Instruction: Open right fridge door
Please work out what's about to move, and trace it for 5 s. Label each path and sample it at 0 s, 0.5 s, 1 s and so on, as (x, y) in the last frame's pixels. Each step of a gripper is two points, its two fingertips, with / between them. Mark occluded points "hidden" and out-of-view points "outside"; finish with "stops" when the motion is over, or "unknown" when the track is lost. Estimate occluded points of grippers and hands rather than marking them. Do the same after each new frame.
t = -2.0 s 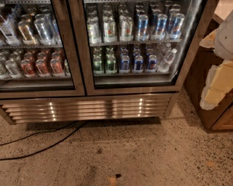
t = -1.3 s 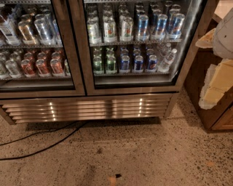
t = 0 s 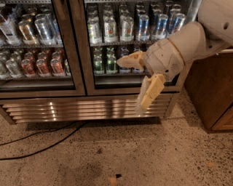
steel-framed glass fridge door: (138, 44) (138, 44) (138, 44) (138, 44) (138, 44) (138, 44) (138, 44) (138, 44) (138, 44) (139, 48) (141, 52)
robot gripper: (118, 62)/(138, 114) (118, 72)/(137, 123) (119, 72)/(139, 123) (112, 65)/(130, 117) (104, 54)/(119, 109) (103, 52)/(117, 109) (110, 48)/(115, 112) (107, 42)/(112, 104) (99, 25)/(101, 82) stops

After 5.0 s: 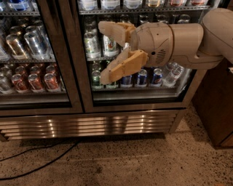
steel-framed glass fridge door: (141, 52) (146, 57) (160, 64) (161, 68) (161, 69) (168, 72) (175, 76) (175, 76) (175, 76) (174, 76) (174, 74)
robot gripper: (99, 25)/(102, 82) (99, 25)/(102, 82) (100, 25)/(102, 82) (99, 25)/(101, 82) (98, 26)/(99, 82) (107, 24)/(98, 79) (114, 23)/(96, 72) (113, 24)/(93, 64) (111, 25)/(93, 52) (108, 26)/(93, 44) (106, 26)/(92, 44)

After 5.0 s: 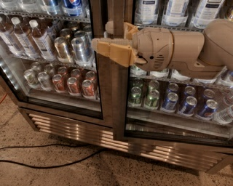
steel-framed glass fridge door: (174, 74) (173, 71) (170, 67) (168, 64) (144, 66) (108, 69) (72, 73) (71, 72) (71, 72) stops
robot gripper: (106, 26)/(92, 44) (105, 27)/(92, 44) (106, 27)/(92, 45) (109, 27)/(94, 43) (104, 32)/(93, 45) (95, 41)/(89, 48) (87, 49)/(86, 52) (85, 64)/(85, 67) (83, 79)/(83, 82) (84, 85)/(84, 88) (87, 103)/(87, 106)

